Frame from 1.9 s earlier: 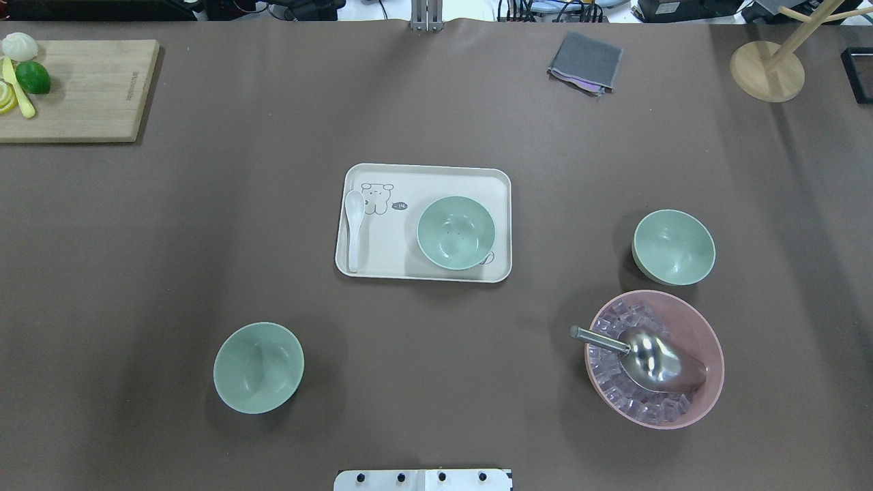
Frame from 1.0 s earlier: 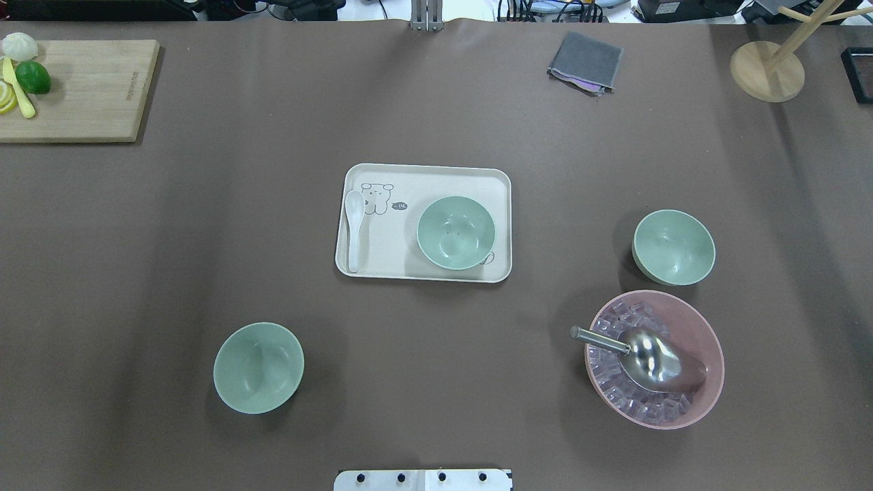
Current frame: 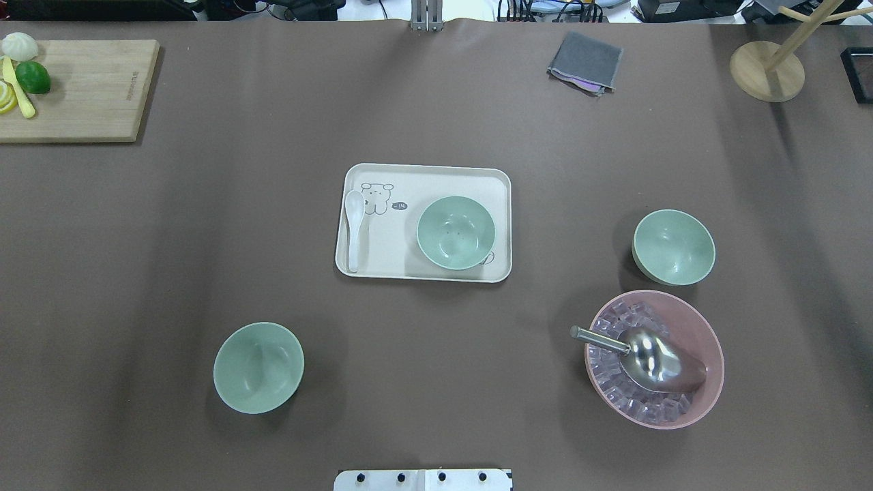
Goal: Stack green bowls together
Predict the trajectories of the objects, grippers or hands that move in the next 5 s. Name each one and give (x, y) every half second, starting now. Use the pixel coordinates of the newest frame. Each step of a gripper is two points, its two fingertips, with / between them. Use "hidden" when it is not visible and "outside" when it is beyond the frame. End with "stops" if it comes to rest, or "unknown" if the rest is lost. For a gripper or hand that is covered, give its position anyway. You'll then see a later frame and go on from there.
robot's left gripper: outside outside outside outside outside outside outside outside (7, 127)/(54, 139) (99, 165)/(142, 160) (195, 227)/(238, 220)
robot's right gripper: outside outside outside outside outside outside outside outside (850, 130)/outside (808, 132)/(859, 122) (771, 145)/(819, 136)

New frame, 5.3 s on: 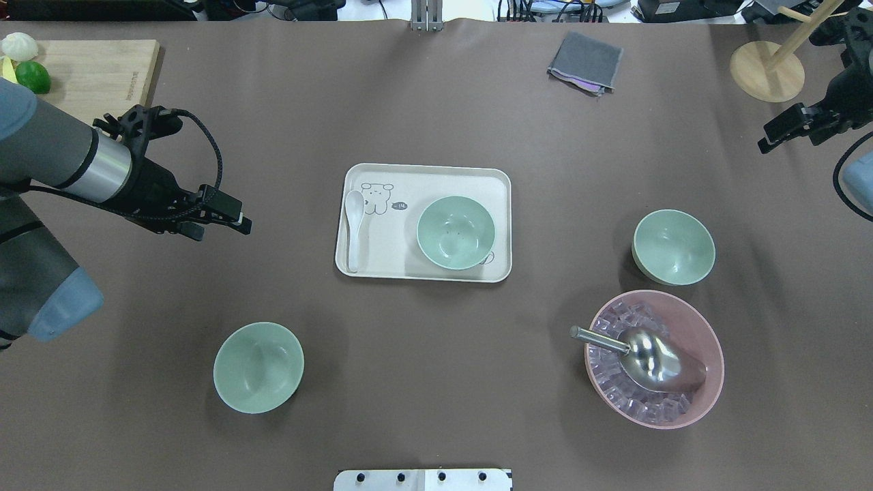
light green bowl: (258, 367) (258, 367) (258, 367) (258, 367) (261, 359) (263, 350) (279, 324) (305, 283) (324, 258) (339, 242) (357, 230)
robot's left gripper: (217, 253)/(261, 249) (226, 301)/(271, 304) (207, 325)/(252, 329) (212, 346)/(250, 352) (224, 354)/(242, 357) (231, 349)/(233, 350) (226, 326)/(228, 326) (262, 282)/(264, 282) (302, 254)/(303, 253) (303, 248)/(305, 247) (314, 241)/(315, 241)
robot's right gripper: (757, 149)/(804, 141) (737, 160)/(783, 151) (729, 157)/(774, 148) (723, 155)/(768, 145) (721, 154)/(766, 144) (721, 155)/(765, 145) (711, 167)/(752, 154) (716, 203)/(752, 187) (695, 230)/(729, 214) (686, 244)/(716, 230) (700, 245)/(702, 244)

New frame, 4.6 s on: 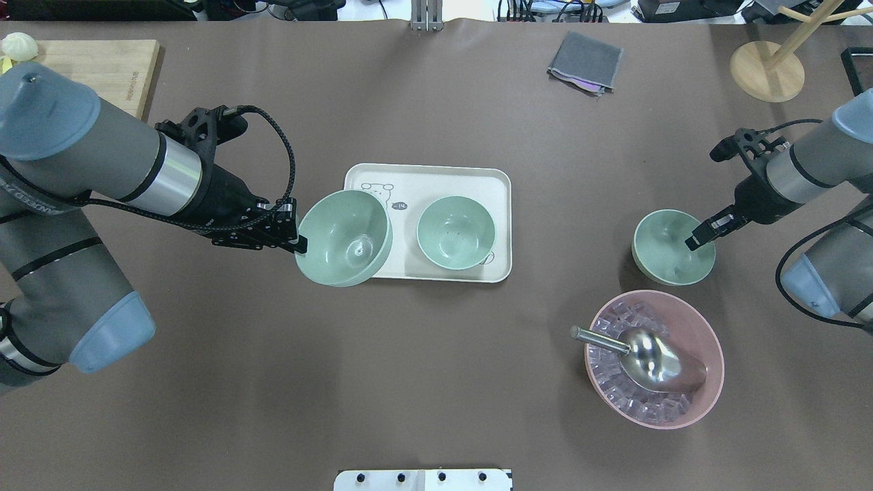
light green bowl: (344, 237) (361, 228) (377, 219) (397, 211) (435, 209) (450, 221) (453, 219) (453, 217) (458, 213) (458, 220) (456, 228)
light green bowl: (674, 247) (678, 254) (682, 239) (694, 183) (683, 164) stops
robot's left gripper: (303, 247)/(305, 246) (324, 236)/(326, 236) (336, 231)/(338, 230) (356, 225)/(358, 224) (401, 222)/(402, 221) (414, 234)/(416, 233) (418, 233)/(420, 232) (418, 229)/(419, 229) (423, 225)/(425, 224) (422, 226)/(423, 225) (401, 230)/(427, 224)
robot's right gripper: (689, 245)/(711, 235) (700, 246)/(702, 245) (708, 224)/(710, 223) (720, 182)/(721, 182) (708, 164)/(709, 164) stops

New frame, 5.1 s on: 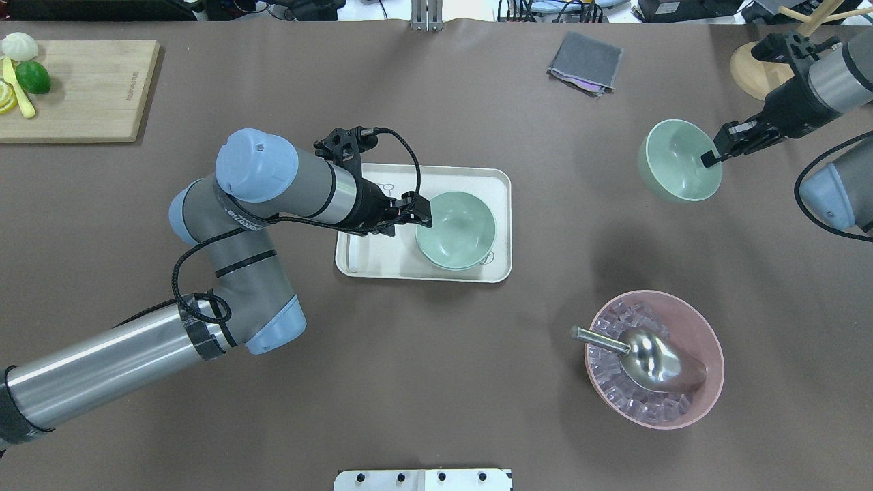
light green bowl: (681, 161) (632, 131) (562, 133) (493, 165) (463, 195) (463, 200) (462, 209) (459, 219) stops
robot's left gripper: (398, 230)/(429, 222) (377, 201)/(421, 186) (311, 159)/(354, 138) (290, 148)/(332, 125) (287, 146)/(329, 123) (287, 146)/(329, 123) (287, 146)/(329, 123) (286, 146)/(328, 123) (234, 108)/(276, 81) (65, 38)/(119, 26) outside
robot's right gripper: (707, 162)/(708, 162) (677, 138)/(678, 139) (588, 141)/(590, 141) (504, 186)/(506, 186) (498, 205)/(500, 205) (498, 213)/(500, 213) (498, 216)/(502, 217) (485, 207)/(524, 216) (523, 159)/(567, 175) (619, 107)/(662, 125) (770, 136)/(819, 129)

